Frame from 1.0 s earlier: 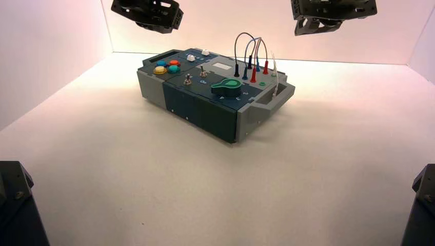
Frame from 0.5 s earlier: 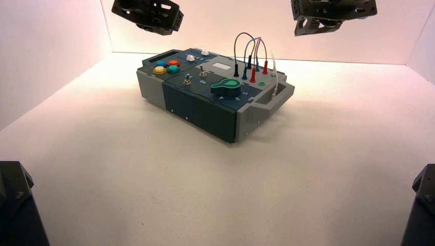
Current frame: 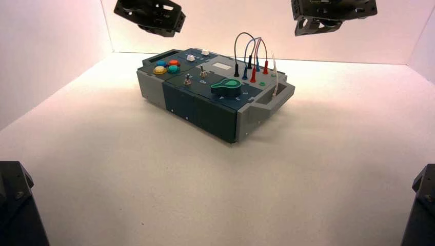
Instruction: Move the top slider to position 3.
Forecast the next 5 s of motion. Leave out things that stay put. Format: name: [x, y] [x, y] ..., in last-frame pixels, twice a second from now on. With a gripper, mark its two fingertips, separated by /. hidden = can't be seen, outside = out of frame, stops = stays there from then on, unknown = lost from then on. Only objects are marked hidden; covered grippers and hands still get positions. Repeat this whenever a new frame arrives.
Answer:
robot's left gripper: [166, 33]/[166, 33] [185, 28]/[185, 28] [200, 37]/[200, 37] [207, 42]/[207, 42] [210, 48]/[210, 48] [206, 48]/[206, 48] [204, 46]/[204, 46] stops

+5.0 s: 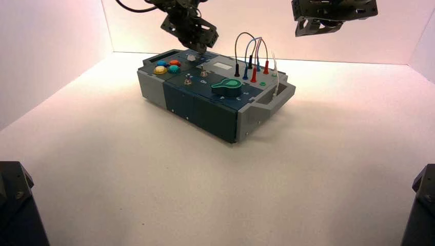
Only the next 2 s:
robot's left gripper: [201, 47]/[201, 47] [210, 46]/[210, 46] [207, 37]/[207, 37] [180, 31]/[180, 31] [167, 24]/[167, 24]

